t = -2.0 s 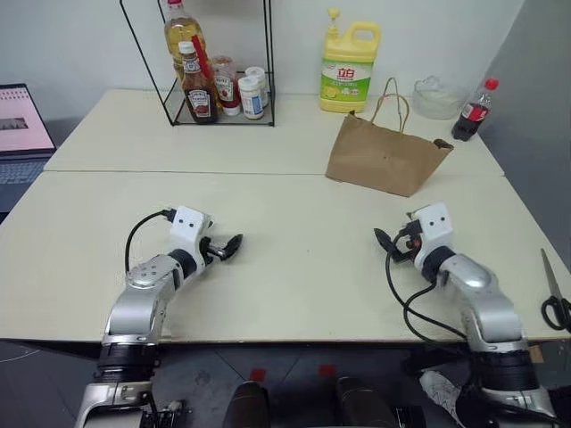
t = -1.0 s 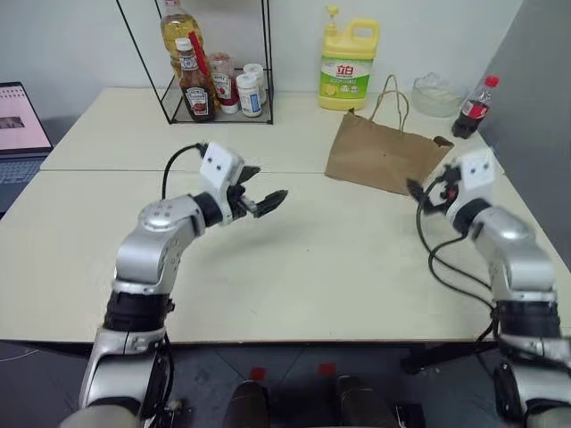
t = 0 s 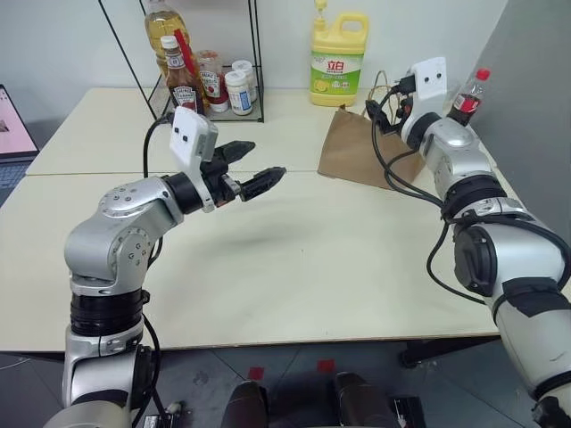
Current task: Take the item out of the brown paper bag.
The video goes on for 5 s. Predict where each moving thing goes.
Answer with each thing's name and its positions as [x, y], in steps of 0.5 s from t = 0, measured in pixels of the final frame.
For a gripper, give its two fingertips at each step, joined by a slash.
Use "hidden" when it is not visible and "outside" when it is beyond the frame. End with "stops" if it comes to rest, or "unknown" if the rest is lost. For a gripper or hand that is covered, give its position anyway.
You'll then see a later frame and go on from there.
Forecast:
left gripper: [286, 169]/[255, 144] [277, 169]/[247, 144] [277, 167]/[246, 142] [274, 166]/[242, 142] [269, 168]/[236, 145] [266, 164]/[231, 141] stops
right gripper: [367, 101]/[404, 96] [367, 104]/[400, 99] [385, 104]/[391, 102] [383, 103]/[394, 100] [374, 111]/[407, 103] [380, 119]/[417, 108] [379, 122]/[417, 110] [387, 128]/[423, 114] [373, 116]/[405, 105] [385, 107]/[390, 105] [381, 101]/[386, 99]

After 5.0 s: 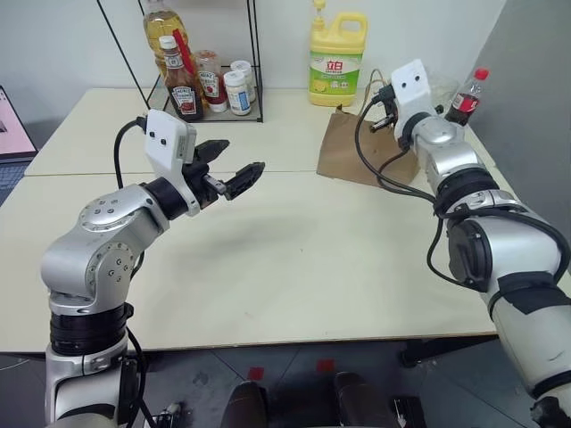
brown paper bag: [373, 148] [367, 143] [352, 137] [337, 132] [307, 128] [269, 138] [245, 148] [235, 150] [227, 152] [240, 166] [252, 171]
left gripper: [265, 163]/[229, 142] [261, 162]/[226, 141] [252, 170]/[216, 151] [247, 184]/[209, 166] [238, 193]/[198, 183] [237, 205]/[197, 199] [235, 210]/[194, 206] [231, 211]/[189, 208] [228, 216]/[187, 213] [229, 210]/[187, 206] [235, 212]/[194, 204]
right gripper: [381, 101]/[386, 99] [377, 83]/[383, 81] [358, 70]/[363, 68] [336, 59]/[342, 57] [307, 37]/[312, 36] [260, 52]/[265, 50] [227, 59]/[231, 57] [213, 59]/[218, 58] [204, 61]/[209, 59] [217, 84]/[221, 82] [237, 95]/[242, 94]

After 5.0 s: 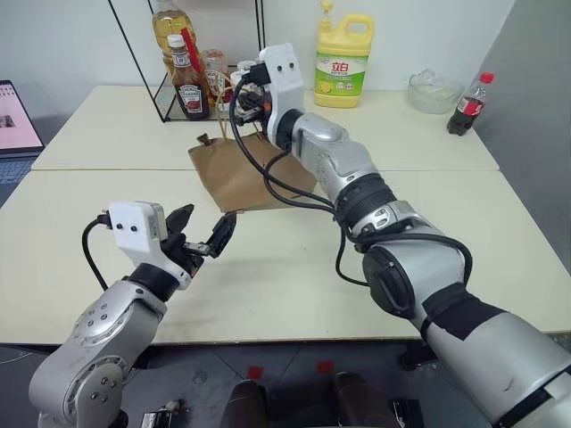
brown paper bag: [252, 171] [263, 174] [271, 176] [273, 176] [274, 176] [276, 176] [285, 175] [284, 175] [284, 175] stops
left gripper: [235, 212]/[194, 204] [238, 213]/[197, 206] [242, 213]/[201, 206] [245, 213]/[205, 205] [245, 209]/[206, 197] [240, 180]/[204, 160] [240, 120]/[214, 103] [256, 152]/[235, 134] [251, 181]/[231, 154] [244, 161]/[222, 133] [249, 125]/[228, 105]
right gripper: [237, 95]/[242, 94] [259, 108]/[263, 107] [273, 120]/[278, 118] [276, 131]/[288, 124] [273, 150]/[304, 126] [307, 174]/[338, 147] [327, 211]/[361, 189] [336, 205]/[371, 186] [337, 200]/[372, 184] [338, 197]/[372, 181] [337, 194]/[372, 179]

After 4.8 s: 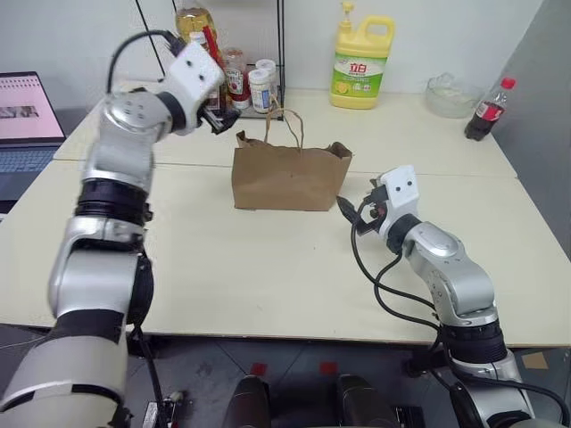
brown paper bag: [290, 175] [286, 177] [286, 196] [285, 220] [285, 221] [283, 221] [285, 221] [285, 221] [285, 223] [283, 220] [283, 218]
left gripper: [240, 112]/[219, 93] [262, 143]/[243, 122] [267, 193]/[254, 163] [267, 247]/[260, 209] [260, 258]/[266, 215] [268, 273]/[285, 229] [269, 274]/[291, 234] [269, 282]/[295, 243] [276, 287]/[293, 266] [291, 249]/[294, 245] [291, 230]/[294, 227]
right gripper: [336, 196]/[370, 180] [338, 192]/[374, 177] [339, 194]/[375, 180] [342, 196]/[376, 182] [343, 221]/[373, 199] [335, 263]/[355, 228] [332, 272]/[350, 235] [333, 276]/[351, 238] [334, 276]/[352, 239] [337, 294]/[347, 251] [327, 300]/[325, 260]

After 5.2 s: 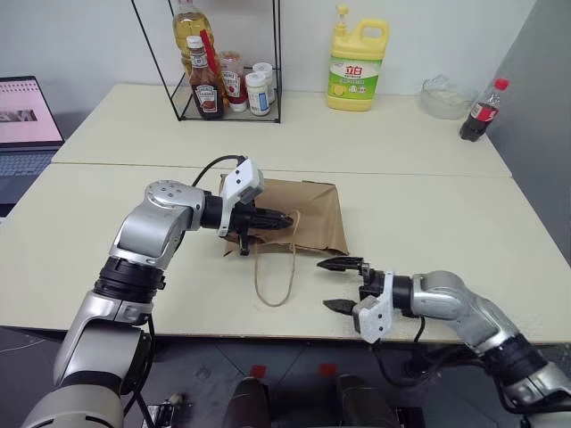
left gripper: [292, 223]/[294, 219] [294, 222]/[295, 219] [294, 211]/[295, 207] [292, 185]/[292, 181] [286, 146]/[286, 143] [289, 143]/[289, 140] stops
right gripper: [323, 302]/[317, 264] [294, 291]/[289, 258] [281, 284]/[277, 261] [282, 278]/[280, 266] [282, 273]/[282, 270] [298, 285]/[300, 258] [318, 287]/[322, 248] [312, 237]/[330, 212] [273, 209]/[300, 199] [270, 207]/[299, 193] [270, 223]/[290, 198]

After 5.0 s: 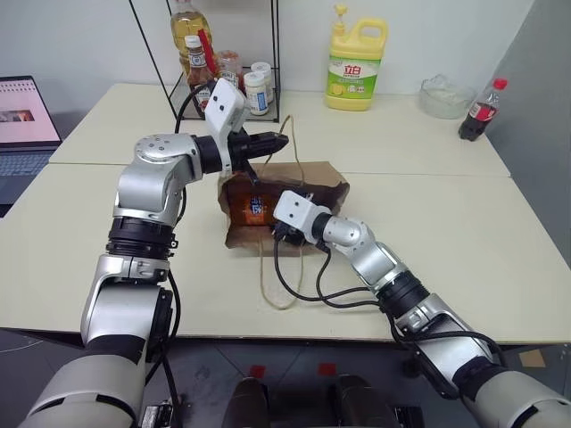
brown paper bag: [283, 207] [283, 209] [279, 207] [277, 205] [277, 196] [282, 191] [284, 189] [283, 187] [283, 187] [283, 186] [278, 172]
orange soda bottle: [269, 210] [268, 211] [265, 211] [264, 213] [266, 213] [288, 198] [373, 159] [410, 194] [399, 212] stops
left gripper: [288, 141]/[288, 137] [288, 142]/[288, 138] [288, 141]/[288, 137] [286, 139]/[286, 136] [283, 141]/[283, 137] [284, 143]/[284, 140] [283, 144]/[283, 141] [284, 145]/[284, 143] [283, 145]/[283, 143] [284, 147]/[277, 138] [268, 130]/[239, 102]
right gripper: [270, 223]/[290, 198] [267, 225]/[280, 198] [267, 225]/[276, 198] [269, 228]/[278, 200] [274, 231]/[285, 198] [298, 221]/[307, 182] [371, 182]/[394, 149] [407, 212]/[430, 188] [397, 231]/[424, 203] [387, 210]/[422, 190] [386, 196]/[422, 175]

